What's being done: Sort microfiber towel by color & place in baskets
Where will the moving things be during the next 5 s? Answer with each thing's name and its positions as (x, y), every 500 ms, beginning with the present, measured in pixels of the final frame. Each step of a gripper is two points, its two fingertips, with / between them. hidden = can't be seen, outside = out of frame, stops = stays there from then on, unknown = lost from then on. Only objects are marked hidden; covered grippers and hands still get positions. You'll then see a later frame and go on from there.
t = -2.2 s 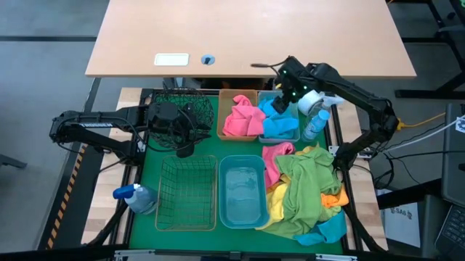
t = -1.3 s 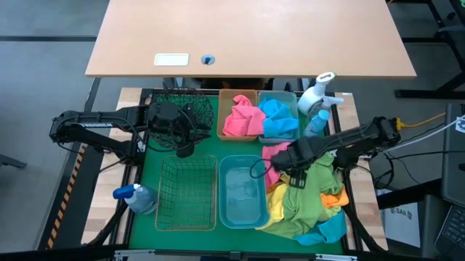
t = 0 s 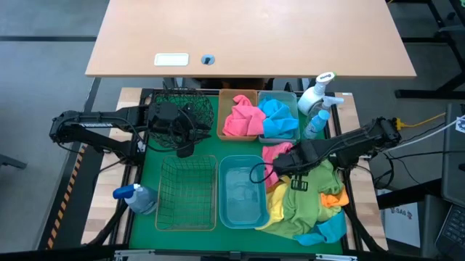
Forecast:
large green towel: (299, 197) (288, 191) (279, 188) (271, 183) (271, 182) (271, 181) (270, 180) (268, 179) (248, 153) (214, 110) (190, 108)
robot's left gripper: (211, 130)/(211, 136) (231, 128)/(232, 134) (254, 147)/(253, 153) (256, 153)/(255, 160) (256, 152)/(255, 159) (255, 159)/(254, 166) (256, 154)/(255, 161) (256, 156)/(256, 157) (251, 148)/(251, 148) (211, 95)/(211, 95) (183, 84)/(183, 85)
robot's right gripper: (298, 168)/(298, 168) (281, 148)/(281, 148) (267, 147)/(267, 147) (255, 147)/(255, 147) (259, 147)/(259, 147) (259, 143)/(259, 143) (253, 146)/(253, 145) (248, 144)/(248, 144) (258, 146)/(259, 135) (281, 144)/(282, 135) (286, 159)/(287, 150)

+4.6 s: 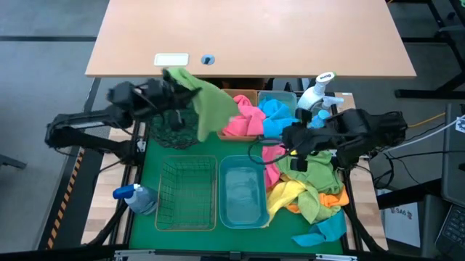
large green towel: (208, 102) (185, 109) (186, 113) (190, 116) (192, 123) stops
green towel: (308, 167) (308, 167) (308, 167) (308, 167) (308, 167) (308, 167) (308, 167) (308, 167) (303, 166) (293, 164) (281, 163)
robot's left gripper: (201, 87)/(201, 87) (183, 91)/(184, 91) (189, 99)/(190, 100) (188, 97)/(191, 100) (179, 105)/(182, 109) (182, 110)/(185, 115) (184, 109)/(187, 113) (192, 111)/(194, 115) (208, 119)/(209, 124) (234, 139)/(234, 145) (248, 146)/(247, 152)
robot's right gripper: (281, 146)/(282, 137) (288, 162)/(289, 153) (296, 165)/(297, 157) (296, 163)/(297, 155) (293, 164)/(295, 157) (295, 166)/(298, 159) (296, 165)/(298, 160) (294, 164)/(294, 164) (283, 155)/(284, 155) (268, 151)/(268, 151) (258, 152)/(258, 152)

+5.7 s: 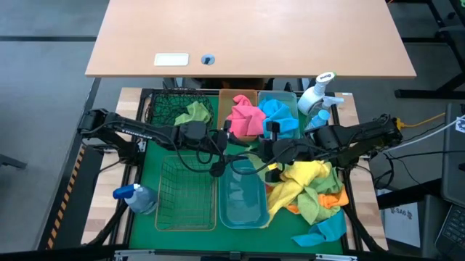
green towel: (264, 163) (256, 162) (251, 154) (217, 132) (182, 109) (182, 119) (184, 118) (186, 120) (186, 124) stops
robot's left gripper: (249, 147)/(248, 158) (249, 148)/(248, 154) (245, 142)/(245, 142) (202, 92)/(202, 92) (176, 89)/(176, 89) (184, 101)/(184, 101) (181, 94)/(184, 97) (182, 101)/(187, 105) (165, 112)/(169, 115) stops
robot's right gripper: (250, 151)/(250, 151) (244, 150)/(244, 150) (254, 148)/(254, 138) (281, 153)/(280, 143) (281, 161)/(280, 151) (281, 164)/(281, 155) (280, 164)/(279, 156) (280, 165)/(278, 156) (279, 163)/(277, 155) (278, 160)/(278, 158) (279, 156)/(279, 156)

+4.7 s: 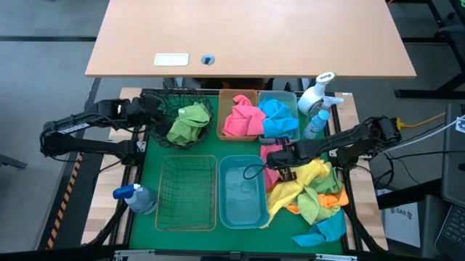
pink towel: (274, 164) (267, 151) (256, 134) (246, 121) (235, 108) (230, 112) stops
robot's right gripper: (279, 160)/(279, 159) (275, 147)/(275, 147) (253, 101)/(253, 101) (243, 87)/(243, 86) (239, 95)/(239, 94) (248, 105)/(250, 95) (257, 124)/(260, 115) (252, 125)/(254, 118) (246, 119)/(246, 119) (235, 108)/(235, 107) (236, 110)/(239, 102)

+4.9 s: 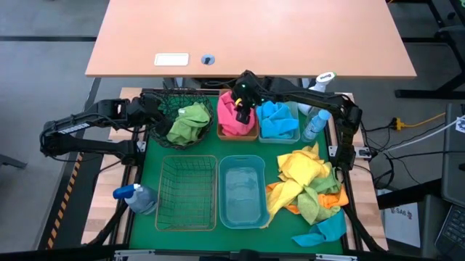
yellow towel: (301, 165) (301, 165) (301, 165) (301, 165) (301, 165) (300, 165) (296, 165) (285, 164) (271, 163) (256, 161) (252, 159)
robot's left gripper: (164, 112)/(168, 115) (164, 112)/(168, 115) (179, 111)/(183, 115) (208, 126)/(209, 132) (225, 141)/(226, 147) (226, 144)/(227, 150) (226, 144)/(227, 150) (232, 142)/(233, 148) (248, 145)/(248, 155) (254, 148)/(254, 158) (252, 151)/(251, 151)
robot's right gripper: (235, 109)/(237, 102) (253, 117)/(255, 107) (275, 161)/(273, 149) (289, 170)/(291, 159) (292, 174)/(295, 164) (293, 174)/(295, 166) (292, 170)/(292, 169) (278, 161)/(278, 160) (261, 152)/(261, 152) (253, 152)/(253, 151) (253, 160)/(253, 154)

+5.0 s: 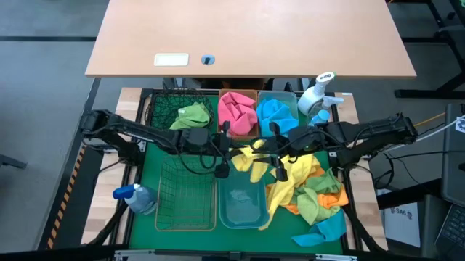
yellow towel: (252, 159) (215, 172) (181, 189) (182, 189) (188, 187) (195, 184) stops
yellow towel: (280, 191) (280, 191) (280, 191) (280, 191) (280, 191) (280, 191) (274, 185) (266, 179) (259, 173) (248, 172) (246, 168)
robot's left gripper: (250, 151)/(250, 151) (213, 164)/(213, 164) (179, 181)/(179, 182) (185, 168)/(185, 171) (184, 168)/(184, 173) (186, 165)/(186, 170) (201, 157)/(201, 163) (210, 150)/(209, 157) (222, 148)/(222, 155) (242, 151)/(242, 162) (244, 156)/(243, 166)
robot's right gripper: (254, 161)/(253, 154) (266, 166)/(265, 154) (272, 167)/(272, 155) (276, 167)/(276, 156) (287, 177)/(287, 167) (292, 178)/(292, 168) (292, 174)/(292, 173) (282, 169)/(282, 169) (264, 160)/(264, 159) (249, 160)/(249, 160) (245, 156)/(245, 156)

